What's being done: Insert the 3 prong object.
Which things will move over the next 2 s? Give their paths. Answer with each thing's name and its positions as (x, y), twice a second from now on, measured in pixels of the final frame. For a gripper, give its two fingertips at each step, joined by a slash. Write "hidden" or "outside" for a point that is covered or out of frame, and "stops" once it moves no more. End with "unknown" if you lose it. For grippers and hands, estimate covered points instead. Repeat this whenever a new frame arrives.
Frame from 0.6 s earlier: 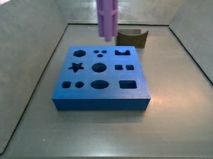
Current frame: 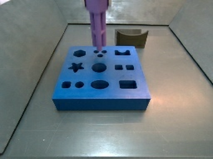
purple three-prong peg: (98, 18) (98, 21) (98, 25) (99, 31) (100, 39)
robot gripper: (86, 6)/(110, 6) (86, 11)/(110, 10) (87, 15)/(110, 15) (88, 22)/(110, 22) (90, 30)/(110, 30)

